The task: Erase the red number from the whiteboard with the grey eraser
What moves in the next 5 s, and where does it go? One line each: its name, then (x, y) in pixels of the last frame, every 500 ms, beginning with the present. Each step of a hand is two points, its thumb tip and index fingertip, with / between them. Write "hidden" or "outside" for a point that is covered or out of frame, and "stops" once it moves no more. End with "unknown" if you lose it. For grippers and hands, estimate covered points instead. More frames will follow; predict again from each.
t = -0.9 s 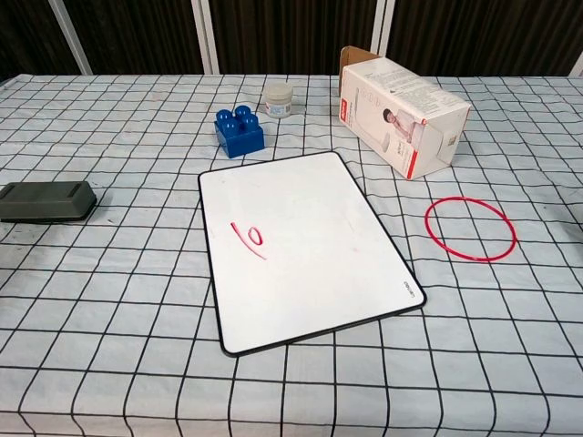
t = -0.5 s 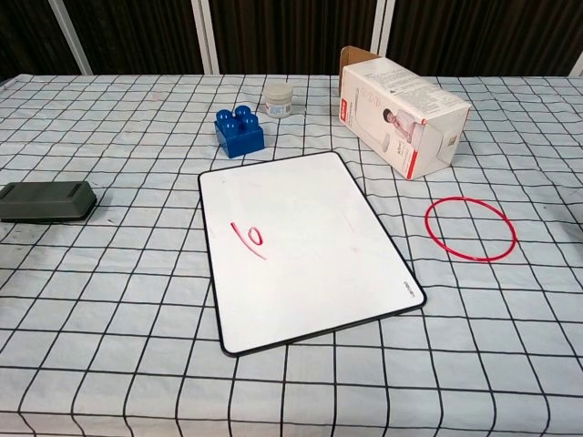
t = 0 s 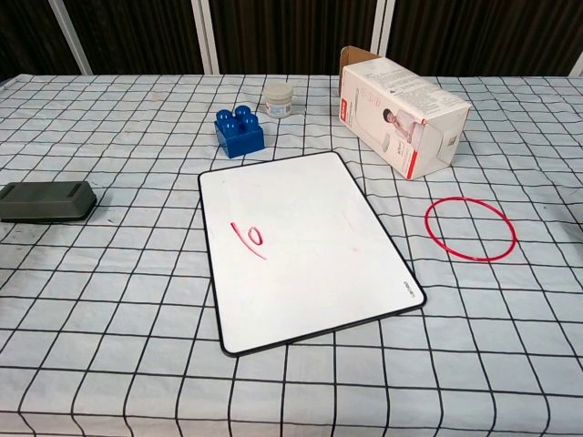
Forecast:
grey eraser: (45, 201) (45, 201) (45, 201) (45, 201) (45, 201) (45, 201) (45, 202) (45, 200) (57, 178) (147, 135) (227, 176)
left robot hand: outside outside (0, 164)/(28, 123) (0, 187)/(29, 149) (14, 205)/(42, 169) (30, 210)/(54, 177) (33, 212)/(51, 184) (33, 211)/(48, 184) (45, 189)/(59, 162) (131, 145)/(148, 115) (211, 186)/(229, 154)

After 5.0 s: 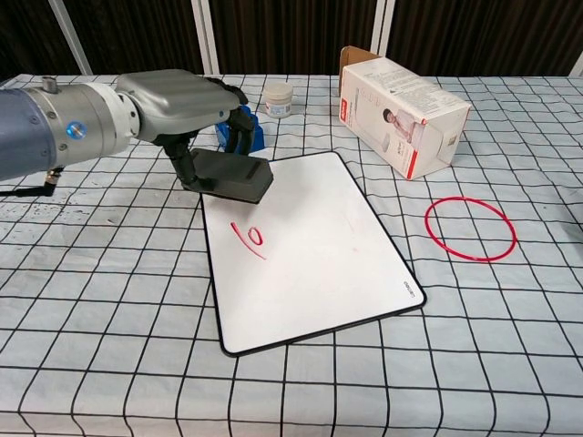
grey eraser: (227, 176) (249, 197) (258, 211) (253, 227) (261, 242) (266, 225) (250, 199) (202, 142) (121, 112) (59, 153) (66, 179)
left robot hand: (211, 186)/(229, 154) (233, 207)/(250, 176) (242, 222)/(259, 190) (236, 237)/(254, 205) (241, 252)/(264, 219) (250, 236)/(269, 204) (238, 211)/(253, 179) (189, 155)/(206, 121) (106, 126)/(124, 91) (46, 167)/(62, 135) (48, 196)/(83, 145)

